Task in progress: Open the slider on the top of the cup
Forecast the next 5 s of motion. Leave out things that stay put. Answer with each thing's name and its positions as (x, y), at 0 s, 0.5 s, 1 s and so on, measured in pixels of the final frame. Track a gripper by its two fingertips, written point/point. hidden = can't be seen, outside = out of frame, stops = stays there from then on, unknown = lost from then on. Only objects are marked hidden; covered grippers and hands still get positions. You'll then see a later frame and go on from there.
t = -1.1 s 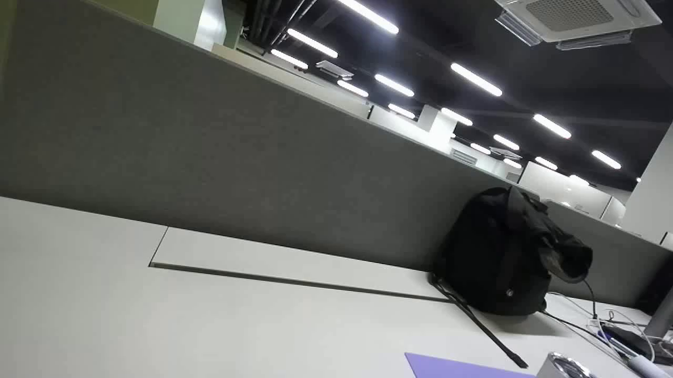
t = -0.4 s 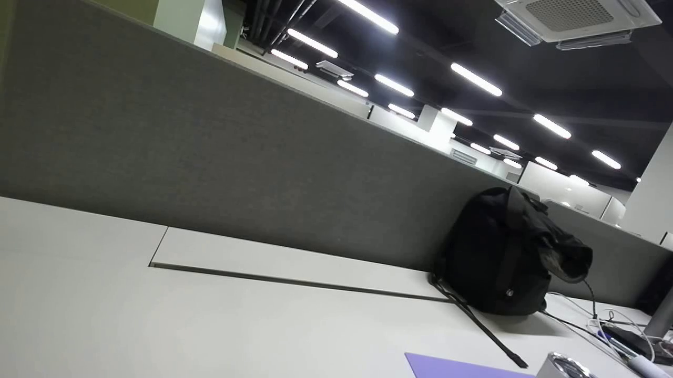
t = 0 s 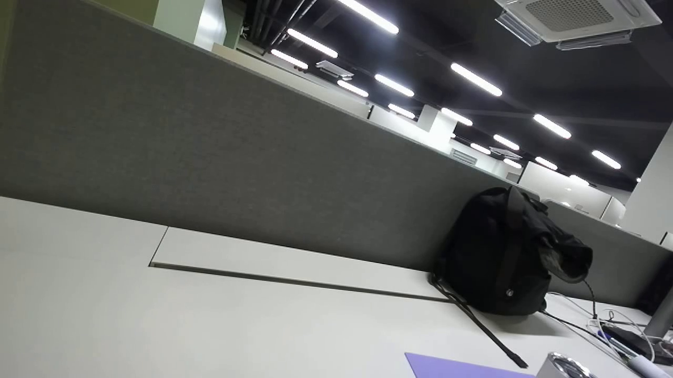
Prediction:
black robot gripper: outside outside (623, 361)/(620, 357) (619, 360)/(617, 356) (602, 362)/(600, 358) (586, 367)/(585, 362) (576, 372)/(575, 368) (577, 374)/(576, 370) (579, 377)/(578, 374) (576, 377)/(575, 376) (572, 375)/(571, 371)

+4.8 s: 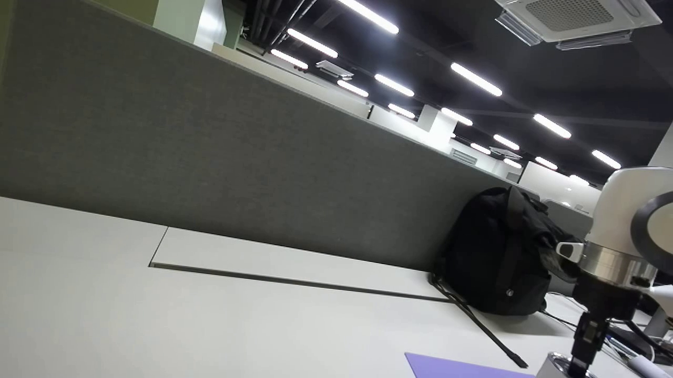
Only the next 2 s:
black robot gripper: (574, 377)/(573, 374) (569, 368)/(568, 363) (572, 321)/(571, 318) (581, 313)/(580, 310) (586, 309)/(585, 306)

